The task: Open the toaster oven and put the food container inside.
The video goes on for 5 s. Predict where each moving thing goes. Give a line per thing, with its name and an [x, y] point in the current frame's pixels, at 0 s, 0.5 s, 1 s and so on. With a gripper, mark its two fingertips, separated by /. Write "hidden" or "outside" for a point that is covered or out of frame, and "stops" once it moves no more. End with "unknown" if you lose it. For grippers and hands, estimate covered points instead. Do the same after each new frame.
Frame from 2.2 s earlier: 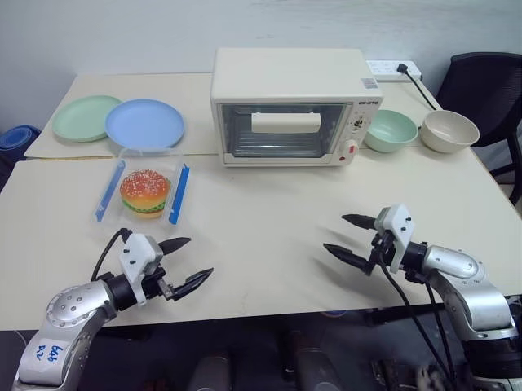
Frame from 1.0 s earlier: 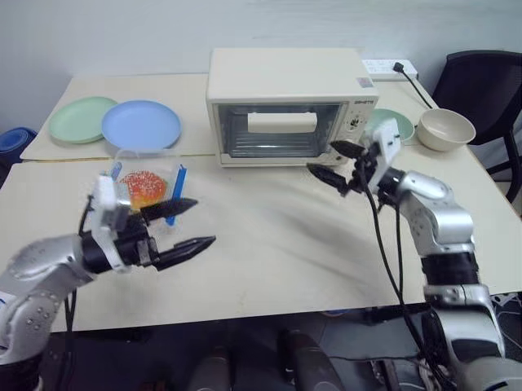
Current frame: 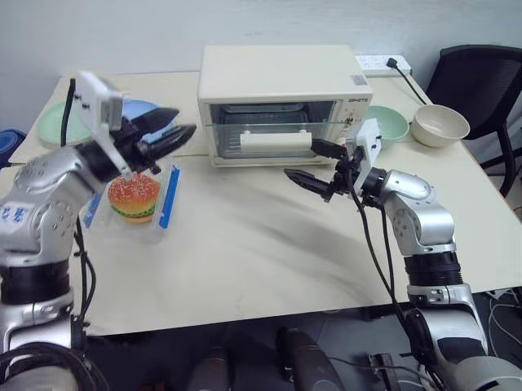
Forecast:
glass toaster oven door: [274, 142] [279, 150] [282, 162] [282, 180] [282, 191] stops
clear food container with blue clips and burger: [132, 195] [136, 194] [141, 193] [143, 192] [145, 191] [148, 190] [146, 190] [148, 189] [150, 200] [153, 209] [157, 208]
left gripper: [179, 111]/[197, 126] [210, 117]/[216, 124] [228, 144]/[229, 148] [229, 178]/[229, 181] [195, 195]/[207, 199] [124, 216]/[157, 215] [114, 218]/[131, 218] [121, 209]/[128, 212] [110, 206]/[117, 211] [115, 191]/[119, 195] [125, 194]/[128, 198]
right gripper: [307, 143]/[283, 170] [314, 156]/[290, 184] [329, 182]/[310, 214] [341, 195]/[331, 235] [328, 177]/[320, 218] [308, 176]/[305, 215] [307, 178]/[300, 215] [311, 176]/[301, 213] [313, 175]/[302, 212] [326, 179]/[313, 213] [328, 180]/[315, 213]

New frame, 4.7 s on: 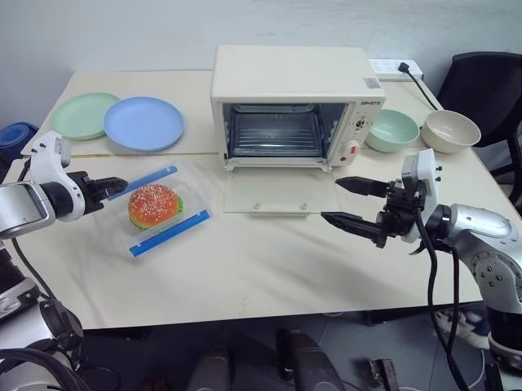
clear food container with blue clips and burger: [154, 209] [158, 207] [160, 205] [148, 188] [180, 177] [226, 178] [273, 179] [277, 174] [285, 160] [297, 147] [303, 160]
left gripper: [126, 181]/[128, 184] [125, 203]/[127, 206] [126, 210]/[129, 214] [112, 195]/[114, 199] [142, 171]/[144, 175] [186, 150]/[188, 154] [230, 128]/[232, 133] [230, 157]/[231, 161] [249, 175]/[250, 178] [249, 165]/[250, 168] [251, 168]/[251, 171]
right gripper: [334, 182]/[321, 213] [324, 179]/[311, 212] [320, 180]/[306, 213] [324, 183]/[310, 216] [333, 184]/[317, 216] [346, 185]/[328, 215] [359, 185]/[338, 214] [322, 193]/[312, 209] [290, 191]/[290, 195] [292, 178]/[292, 182] [303, 193]/[303, 196]

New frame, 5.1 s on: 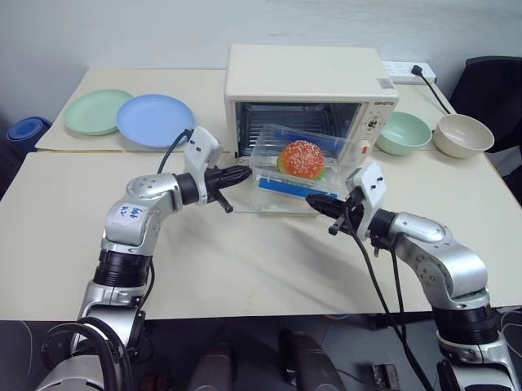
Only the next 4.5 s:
glass toaster oven door: [290, 191] [290, 191] [282, 190] [272, 189] [274, 188] [277, 189] [279, 189] [279, 189] [277, 189] [277, 162]
clear food container with blue clips and burger: [303, 164] [303, 164] [287, 154] [268, 141] [268, 138] [272, 130] [276, 123] [277, 124] [274, 125] [272, 124]
left gripper: [251, 169]/[252, 172] [253, 177]/[254, 179] [248, 164]/[249, 167] [242, 147]/[243, 151] [244, 144]/[245, 147] [248, 145]/[248, 149] [249, 146]/[250, 149] [187, 147]/[195, 162] [150, 160]/[163, 198] [151, 152]/[165, 190]
right gripper: [306, 197]/[306, 200] [329, 204]/[329, 207] [324, 182]/[324, 185] [308, 162]/[308, 165] [304, 158]/[304, 162] [302, 146]/[302, 150] [300, 135]/[300, 139] [316, 160]/[316, 164] [317, 226]/[317, 229] [331, 165]/[331, 168]

